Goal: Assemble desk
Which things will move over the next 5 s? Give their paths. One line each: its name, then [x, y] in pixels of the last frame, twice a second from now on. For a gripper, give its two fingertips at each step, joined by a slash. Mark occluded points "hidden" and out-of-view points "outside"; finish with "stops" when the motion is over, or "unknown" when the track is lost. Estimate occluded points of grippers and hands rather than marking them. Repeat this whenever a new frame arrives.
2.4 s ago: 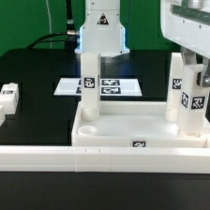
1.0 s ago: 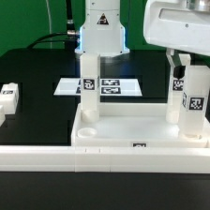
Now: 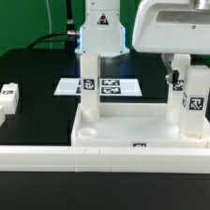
gripper: [178, 83]/outside [190, 83]/[208, 84] [185, 84]/[205, 86] [185, 83]/[202, 87] [188, 83]/[200, 88] [195, 84]/[198, 90] [193, 83]/[201, 93] [186, 83]/outside [177, 82]/outside [173, 84]/outside [185, 84]/[207, 86]

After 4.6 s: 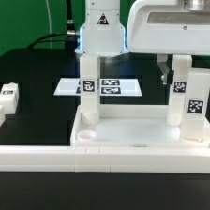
white desk leg: [195, 105] [194, 105] [193, 105] [191, 106] stops
white desk top with legs: [140, 130] [140, 130] [140, 130] [138, 130] [136, 130] stops
gripper: [174, 84]/outside [186, 85]/[206, 86] [186, 84]/[206, 87] [185, 85]/[199, 89] [188, 85]/[196, 91] [185, 81]/[205, 93] [177, 82]/outside [174, 84]/outside [175, 85]/outside [181, 87]/outside [185, 86]/[206, 87]

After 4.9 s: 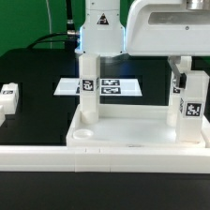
gripper: [185, 87]/[206, 87] [180, 86]/[200, 89] [181, 86]/[197, 90] [183, 85]/[195, 91] [187, 85]/[193, 91] [188, 82]/[202, 95] [181, 83]/outside [174, 85]/outside [172, 87]/outside [178, 88]/[207, 89] [182, 88]/[203, 89]

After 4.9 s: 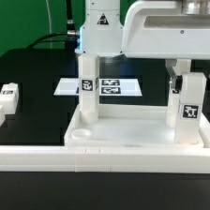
white desk leg: [190, 108] [189, 108] [189, 108] [190, 108] [192, 108] [192, 108] [192, 108] [192, 108] [193, 108] [192, 109] [180, 108]
white desk top with legs: [134, 130] [134, 130] [136, 130] [136, 130] [136, 130] [136, 130] [136, 130] [136, 130] [136, 130] [136, 130] [131, 126]
gripper: [182, 89]/[203, 89] [182, 88]/[203, 90] [185, 87]/[201, 92] [190, 87]/[199, 92] [190, 85]/[203, 94] [182, 84]/outside [177, 86]/outside [176, 88]/outside [176, 90]/outside [185, 90]/[206, 90] [174, 89]/[195, 92]

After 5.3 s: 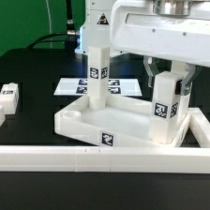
white desk leg: [166, 108] [169, 107] [171, 106] stops
gripper: [160, 88]/[178, 92] [149, 80]/[189, 88] [122, 58]/[162, 62] [116, 58]/[157, 62] [52, 53]/[90, 54] [40, 56]/[79, 57] [9, 59]/[46, 60] outside/[29, 66] outside/[31, 70] outside/[28, 76] outside/[20, 78]

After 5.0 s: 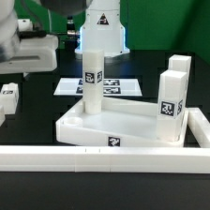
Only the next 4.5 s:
white desk leg: [9, 98] [9, 98] [9, 98] [9, 98] [9, 98] [9, 98] [9, 98] [9, 98] [11, 86] [13, 76]
gripper: outside/[20, 78] outside/[17, 81] outside/[18, 86] outside/[21, 87] outside/[20, 87] outside/[22, 92] outside/[25, 99] outside/[15, 100] outside/[13, 97] [1, 77]/[16, 76]

